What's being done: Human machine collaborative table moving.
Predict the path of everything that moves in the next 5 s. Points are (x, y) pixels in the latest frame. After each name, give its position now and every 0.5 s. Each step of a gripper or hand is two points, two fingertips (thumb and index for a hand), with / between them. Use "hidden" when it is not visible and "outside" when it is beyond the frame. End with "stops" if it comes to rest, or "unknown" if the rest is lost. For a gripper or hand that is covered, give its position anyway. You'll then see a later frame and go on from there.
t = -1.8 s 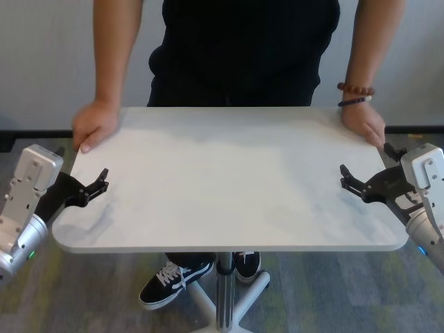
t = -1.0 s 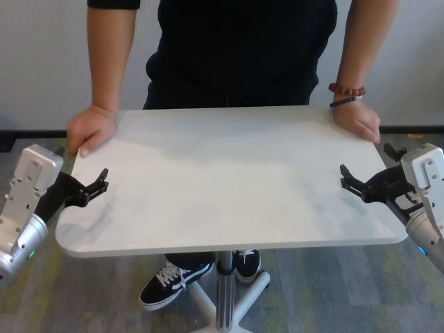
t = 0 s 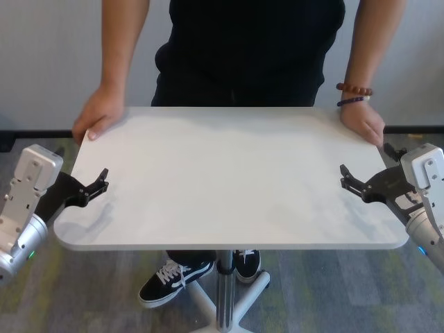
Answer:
left gripper: (62, 148)/(106, 169) (66, 151)/(110, 173) (70, 154)/(113, 177) (71, 170)/(113, 197) (70, 215)/(108, 250) (78, 256)/(116, 294) (111, 268)/(142, 309) (113, 265)/(139, 301) (114, 260)/(135, 294) (117, 255)/(132, 288) (116, 249)/(129, 281)
right gripper: (386, 144)/(342, 166) (384, 145)/(340, 166) (381, 145)/(338, 166) (381, 156)/(338, 181) (385, 196)/(344, 230) (389, 235)/(353, 276) (373, 241)/(347, 283) (365, 234)/(341, 274) (361, 229)/(337, 269) (358, 225)/(333, 265) (356, 224)/(331, 263)
hand on the left: (92, 137)/(78, 144) (92, 137)/(79, 146) (92, 137)/(79, 147) (93, 137)/(80, 146) (93, 137)/(82, 143) (92, 138)/(82, 142) (92, 139)/(81, 144) (92, 139)/(81, 142) (86, 138)/(82, 139) (78, 136)/(83, 137) (78, 135)/(85, 136)
hand on the right: (379, 144)/(382, 142) (380, 144)/(383, 142) (380, 145)/(384, 142) (381, 146)/(385, 143) (379, 144)/(384, 142) (372, 135)/(378, 135) (370, 134)/(375, 136) (371, 134)/(376, 133) (374, 134)/(375, 134) (379, 134)/(374, 136) (382, 135)/(376, 138)

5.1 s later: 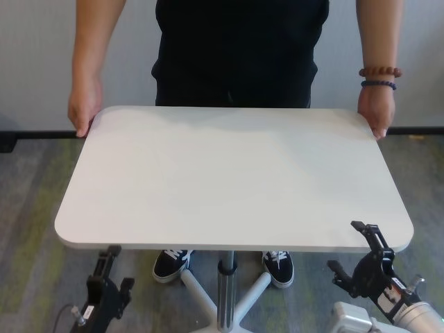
left gripper: (115, 248)/(128, 280) (117, 238)/(132, 269) (115, 224)/(128, 254) (115, 215)/(128, 246) (111, 212)/(123, 243) (114, 210)/(126, 242) stops
right gripper: (355, 223)/(331, 262) (354, 221)/(330, 260) (354, 217)/(330, 255) (354, 215)/(331, 253) (350, 213)/(328, 253) (350, 213)/(329, 252) (347, 213)/(328, 251) (342, 211)/(325, 247) (340, 208)/(324, 244) (341, 205)/(325, 240) (343, 202)/(326, 238)
hand on the left: (80, 135)/(86, 136) (83, 137)/(80, 135) (84, 137)/(80, 135) (84, 137)/(80, 135) (85, 135)/(80, 134) (85, 136)/(80, 134) (85, 136)/(80, 135) (83, 136)/(78, 135) stops
hand on the right: (382, 135)/(377, 138) (373, 135)/(379, 133) (372, 135)/(378, 133) (371, 135)/(377, 133) (370, 135)/(377, 137) (370, 134)/(376, 135) (369, 133)/(375, 134) (367, 130)/(372, 132) (365, 129)/(370, 130) stops

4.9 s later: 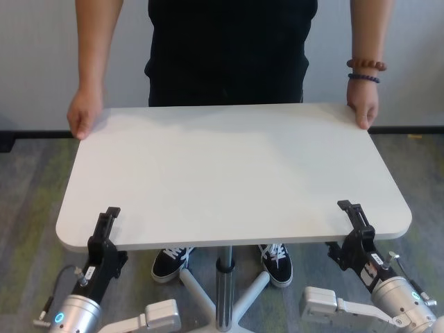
left gripper: (114, 209)/(126, 241) (114, 209)/(126, 241) (114, 209)/(126, 241) (114, 209)/(126, 241) (114, 209)/(126, 241) (114, 209)/(126, 241) (114, 209)/(126, 241) (115, 209)/(126, 240) (116, 212)/(126, 238) (118, 216)/(125, 234) (119, 221)/(124, 231)
right gripper: (343, 203)/(326, 238) (343, 201)/(327, 237) (343, 200)/(327, 237) (343, 200)/(327, 237) (343, 200)/(327, 237) (343, 200)/(327, 237) (343, 200)/(327, 237) (343, 201)/(327, 236) (341, 204)/(329, 233) (339, 210)/(331, 227) (337, 213)/(333, 223)

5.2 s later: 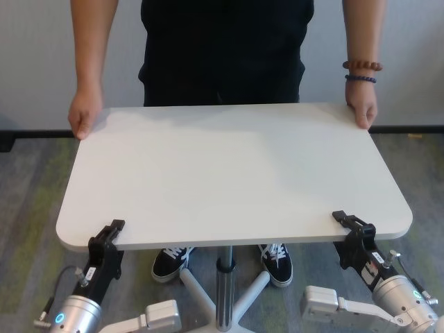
white rolling table: (230, 186) (230, 186) (230, 186) (229, 186) (228, 183) (230, 174) (236, 167) (242, 161) (244, 156) (245, 154) (246, 152)
left gripper: (119, 222)/(123, 230) (119, 222)/(123, 230) (119, 222)/(123, 230) (119, 222)/(123, 230) (117, 218)/(122, 226) (119, 207)/(124, 215) (127, 199)/(132, 207) (136, 192)/(140, 200) (144, 186)/(148, 195) (150, 184)/(154, 193) (151, 182)/(154, 191)
right gripper: (337, 214)/(333, 223) (337, 214)/(333, 223) (337, 214)/(333, 223) (338, 214)/(333, 223) (337, 210)/(332, 219) (338, 198)/(333, 207) (340, 190)/(336, 199) (341, 182)/(337, 192) (340, 178)/(336, 188) stops
hand on the left: (81, 137)/(76, 135) (80, 137)/(76, 135) (80, 137)/(76, 135) (80, 137)/(75, 134) (78, 135)/(74, 132) (80, 126)/(75, 125) (88, 117)/(81, 117) (95, 108)/(86, 109) (101, 101)/(90, 103) (107, 99)/(93, 100) (111, 97)/(96, 98)
hand on the right: (364, 127)/(368, 128) (364, 128)/(370, 128) (363, 130)/(370, 130) (363, 132)/(370, 131) (362, 130)/(370, 129) (363, 120)/(371, 120) (368, 110)/(375, 109) (372, 102)/(379, 100) (375, 97)/(381, 95) (377, 94)/(382, 91) (377, 94)/(382, 91)

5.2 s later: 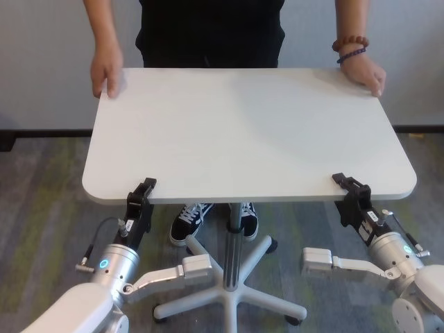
left gripper: (151, 181)/(154, 190) (151, 181)/(154, 190) (152, 183)/(156, 192) (153, 184)/(156, 193) (154, 185)/(157, 194) (153, 185)/(157, 194) (153, 184)/(157, 194) (154, 180)/(158, 195) (154, 176)/(159, 197) (145, 175)/(153, 203) (125, 185)/(143, 217)
right gripper: (337, 176)/(333, 186) (339, 174)/(334, 184) (338, 176)/(334, 186) (338, 176)/(334, 186) (338, 176)/(334, 186) (338, 176)/(334, 186) (338, 176)/(334, 186) (339, 173)/(332, 189) (340, 169)/(330, 194) (346, 168)/(333, 199) (357, 174)/(335, 208)
hand on the left: (112, 96)/(97, 96) (115, 95)/(100, 96) (116, 100)/(101, 100) (118, 103)/(103, 102) (119, 105)/(104, 104) stops
hand on the right: (377, 94)/(382, 92) (375, 94)/(381, 92) (373, 98)/(378, 96) (373, 99)/(378, 97) (374, 101)/(379, 98) (374, 102)/(379, 99) stops

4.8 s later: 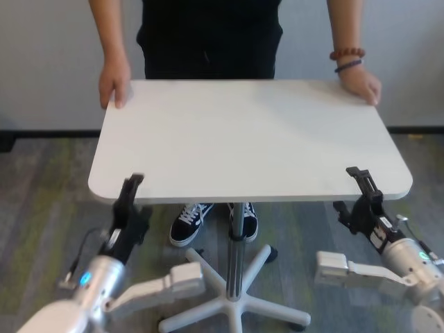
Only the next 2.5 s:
left gripper: (138, 176)/(148, 207) (112, 194)/(138, 226) (102, 171)/(147, 201) (101, 149)/(150, 181) (100, 150)/(149, 184) (99, 155)/(148, 189)
right gripper: (351, 169)/(336, 202) (364, 178)/(333, 214) (359, 155)/(314, 189) (338, 126)/(291, 163) (332, 129)/(285, 167) (327, 135)/(282, 174)

